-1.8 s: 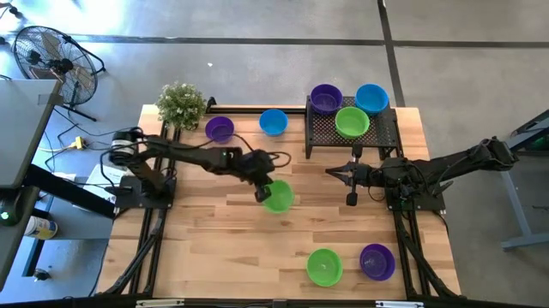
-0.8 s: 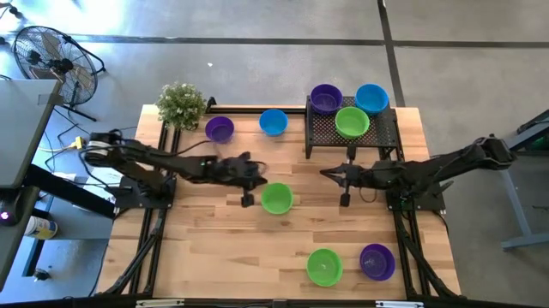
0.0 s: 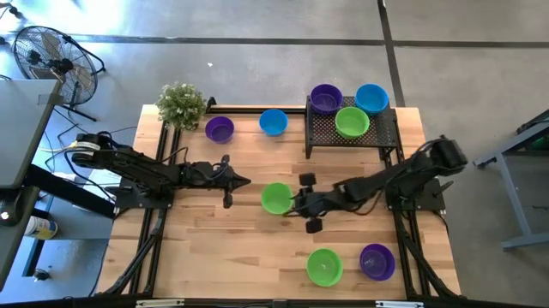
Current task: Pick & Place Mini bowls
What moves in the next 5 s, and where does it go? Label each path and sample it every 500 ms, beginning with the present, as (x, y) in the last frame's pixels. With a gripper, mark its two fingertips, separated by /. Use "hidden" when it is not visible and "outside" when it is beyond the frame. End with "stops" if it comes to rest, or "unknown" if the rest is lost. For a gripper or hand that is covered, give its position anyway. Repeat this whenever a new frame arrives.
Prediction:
green mini bowl: (277, 198) (277, 198) (281, 193) (308, 166) (349, 112) (353, 118) (353, 121) stops
robot's right gripper: (292, 208)/(291, 201) (285, 214)/(284, 207) (285, 210)/(285, 209) (309, 185)/(309, 185) (342, 129)/(342, 129) (348, 130)/(348, 130) (345, 130)/(346, 128) (346, 132)/(346, 132) (343, 133)/(343, 132) (343, 134)/(346, 129) (327, 169)/(327, 168)

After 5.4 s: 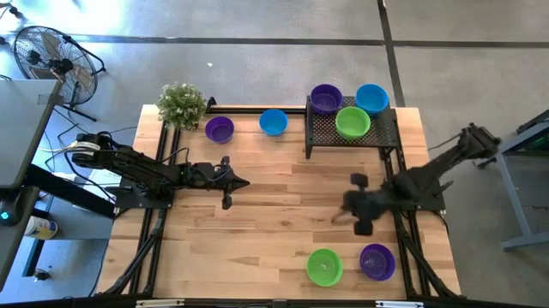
purple mini bowl: (377, 262) (377, 262) (377, 262) (372, 256) (348, 226) (326, 200) (322, 190) (320, 186) stops
robot's right gripper: (341, 209)/(341, 208) (366, 237)/(366, 232) (369, 253)/(369, 243) (364, 250)/(364, 247) (357, 220)/(357, 219) (332, 190)/(332, 190) (329, 176)/(330, 175) (327, 181)/(330, 175) (324, 200)/(324, 197) (318, 205)/(319, 196) (317, 199)/(317, 198)

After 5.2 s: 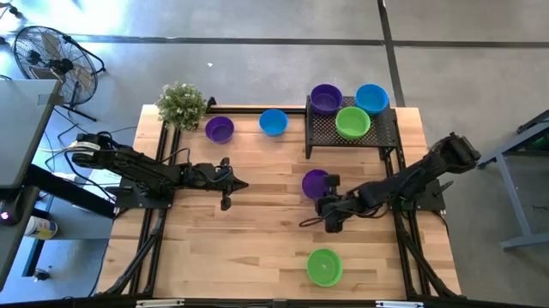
purple mini bowl: (317, 185) (312, 140) (329, 87) (326, 99) stops
robot's right gripper: (316, 202)/(316, 202) (305, 152)/(305, 152) (321, 99)/(321, 99) (319, 105)/(319, 105) (319, 109)/(320, 108) (319, 109)/(322, 104) (309, 115)/(309, 114) (318, 131)/(318, 131) (321, 146)/(321, 146) (321, 156)/(321, 156) (321, 156)/(321, 156)

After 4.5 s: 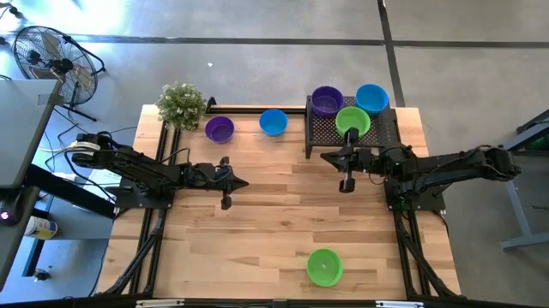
blue mini bowl: (274, 122) (274, 122) (274, 122) (274, 122) (274, 122) (273, 125) (280, 150) (290, 180) (296, 194) stops
robot's left gripper: (249, 184)/(249, 184) (255, 177)/(255, 177) (265, 148)/(266, 148) (260, 116)/(263, 118) (258, 113)/(265, 117) (259, 120)/(263, 122) (261, 124)/(261, 124) (282, 165)/(282, 165) (293, 181)/(293, 181) (290, 172)/(291, 175) (274, 175)/(274, 175)
robot's right gripper: (321, 156)/(321, 156) (321, 156)/(321, 156) (319, 158)/(319, 158) (319, 159)/(319, 159) (319, 159)/(319, 159) (319, 159)/(319, 159) (319, 160)/(319, 159) (319, 165)/(319, 165) stops

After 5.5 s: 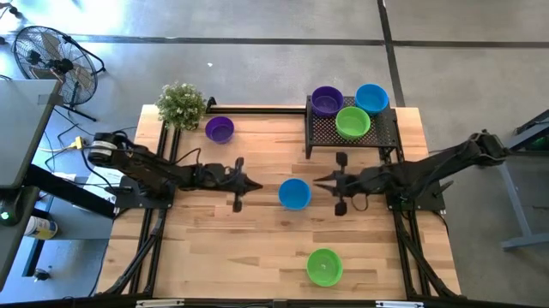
blue mini bowl: (295, 194) (295, 194) (294, 194) (294, 192) (302, 185) (334, 142) (363, 96) (371, 97) stops
robot's right gripper: (313, 183)/(313, 181) (304, 211)/(303, 202) (301, 211)/(299, 205) (298, 209)/(297, 207) (303, 205)/(302, 205) (332, 156)/(332, 156) (359, 108)/(359, 107) (366, 106)/(366, 105) stops

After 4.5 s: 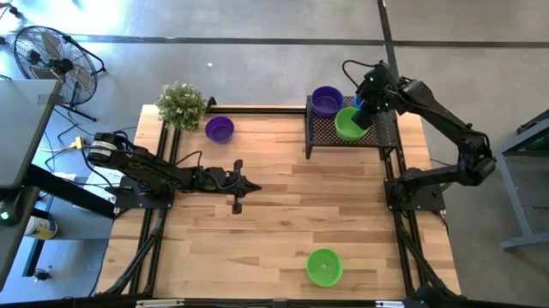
green mini bowl: (324, 267) (324, 267) (324, 267) (324, 267) (324, 267) (324, 267) (324, 267) (328, 263) (333, 252) (342, 218) (349, 191)
robot's left gripper: (262, 188)/(262, 188) (261, 189)/(261, 189) (262, 190)/(262, 190) (254, 186)/(254, 186) (245, 183)/(245, 183) stops
robot's right gripper: (363, 108)/(366, 104) (364, 106)/(364, 106) (356, 112)/(356, 112) (328, 157)/(328, 157) (324, 205)/(324, 205) (324, 254)/(323, 247) (321, 253)/(321, 244) (320, 259)/(319, 255) (330, 235)/(330, 234) (351, 192)/(351, 192) (356, 180)/(358, 178)

